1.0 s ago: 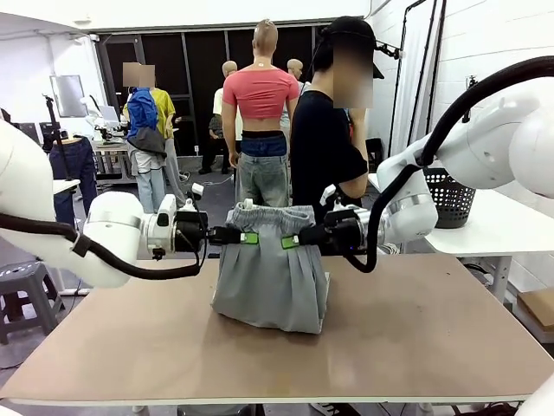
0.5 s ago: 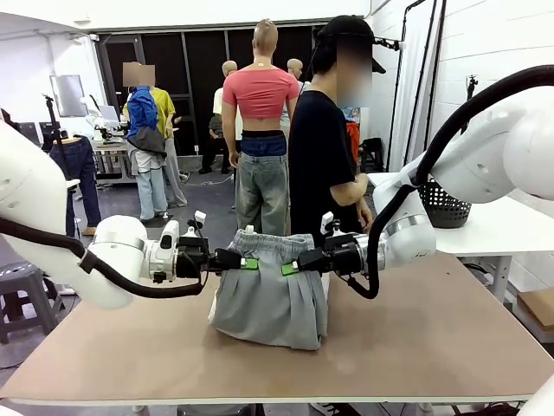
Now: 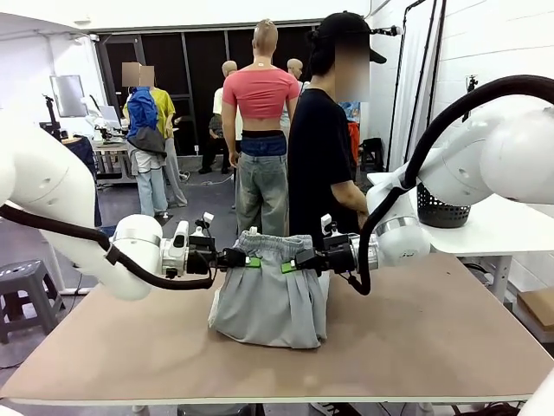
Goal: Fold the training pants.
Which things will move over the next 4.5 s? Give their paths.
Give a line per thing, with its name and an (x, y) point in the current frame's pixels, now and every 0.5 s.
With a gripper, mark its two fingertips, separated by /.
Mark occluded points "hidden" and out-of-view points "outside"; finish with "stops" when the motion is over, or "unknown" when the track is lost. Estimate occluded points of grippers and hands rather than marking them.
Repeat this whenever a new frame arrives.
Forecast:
robot's left gripper: (260, 264)/(260, 265) (262, 265)/(262, 266) (263, 264)/(263, 264) (265, 267)/(265, 267) (266, 274)/(266, 274) (266, 273)/(266, 273) (267, 276)/(266, 277) (253, 271)/(249, 277) (231, 243)/(223, 256) (221, 231)/(211, 244)
robot's right gripper: (281, 272)/(280, 270) (279, 271)/(279, 269) (281, 269)/(280, 267) (282, 271)/(281, 269) (284, 276)/(283, 274) (284, 275)/(283, 273) (285, 278)/(284, 276) (306, 278)/(299, 266) (328, 263)/(314, 247) (334, 256)/(319, 239)

